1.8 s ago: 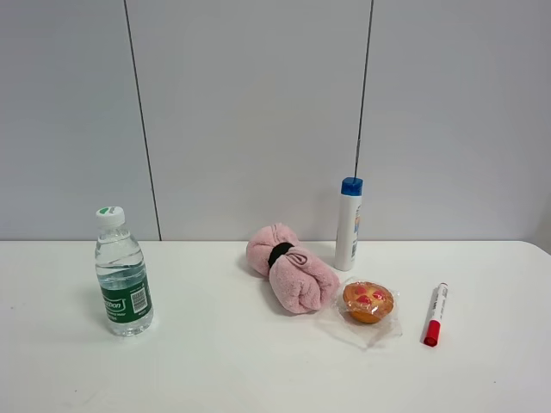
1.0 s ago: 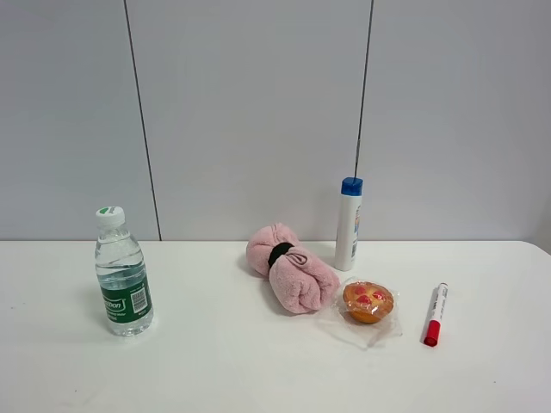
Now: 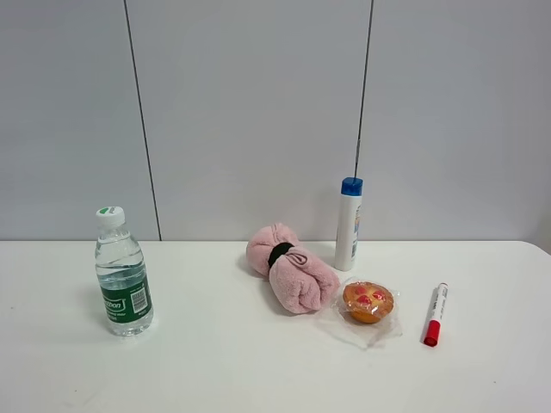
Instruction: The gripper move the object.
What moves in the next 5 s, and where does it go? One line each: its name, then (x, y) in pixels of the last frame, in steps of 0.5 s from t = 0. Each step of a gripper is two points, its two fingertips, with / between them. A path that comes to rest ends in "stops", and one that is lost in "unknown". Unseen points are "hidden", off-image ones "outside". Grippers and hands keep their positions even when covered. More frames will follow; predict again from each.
rolled pink towel with black band: (291, 268) (291, 268) (291, 268) (291, 268) (291, 268) (291, 268) (289, 270) (283, 273) (274, 232) (258, 126) (173, 19)
black two-finger gripper: outside outside (194, 61)/(253, 46) (237, 148)/(298, 139) (260, 215)/(322, 205) (259, 243)/(318, 228) (266, 255)/(315, 243) (269, 264)/(301, 258) (268, 226)/(289, 223) (261, 118)/(283, 115) outside

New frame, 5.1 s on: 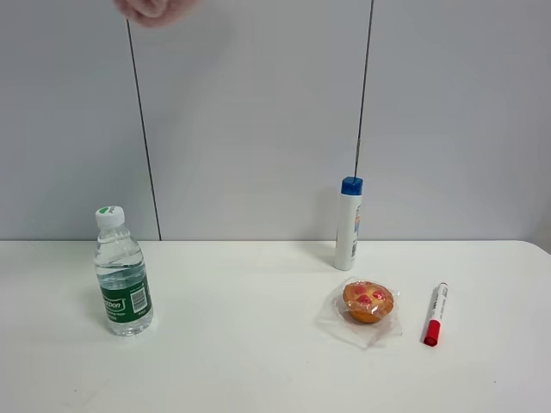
rolled pink towel with black band: (157, 2) (106, 144) (78, 268) (87, 322) (129, 336) (142, 355) (146, 368) (151, 375) stops
black two-finger gripper: outside outside (98, 269)/(80, 295) (111, 329)/(97, 354) (157, 345)/(147, 369) (167, 364)/(159, 387) (170, 359)/(155, 397) (174, 351)/(153, 404) (162, 202)/(147, 221) outside outside

